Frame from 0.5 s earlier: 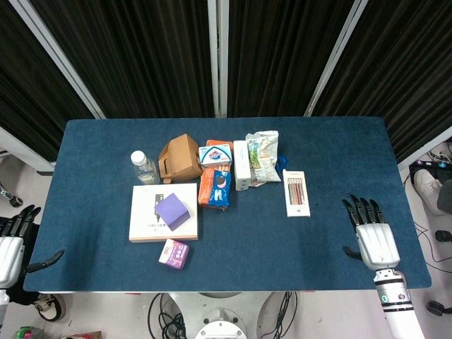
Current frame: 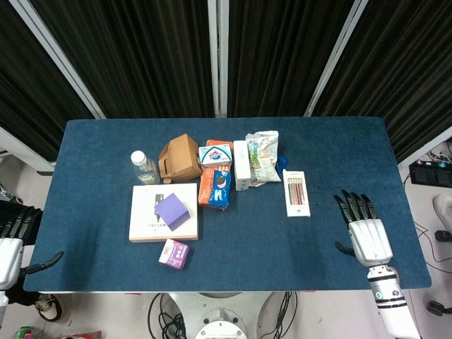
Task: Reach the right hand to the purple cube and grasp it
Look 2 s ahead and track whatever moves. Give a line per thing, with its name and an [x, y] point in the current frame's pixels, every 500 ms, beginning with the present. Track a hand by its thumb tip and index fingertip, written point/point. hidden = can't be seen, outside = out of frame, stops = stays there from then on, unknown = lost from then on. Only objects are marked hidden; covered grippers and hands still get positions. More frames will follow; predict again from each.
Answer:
left robot hand: [63, 252]/[40, 209] [59, 254]/[35, 210] [56, 254]/[31, 212] [51, 256]/[23, 214] [47, 257]/[17, 215]
right robot hand: [335, 242]/[334, 195] [268, 220]/[247, 178] [197, 220]/[164, 180] [180, 228]/[148, 191] [177, 227]/[157, 201]

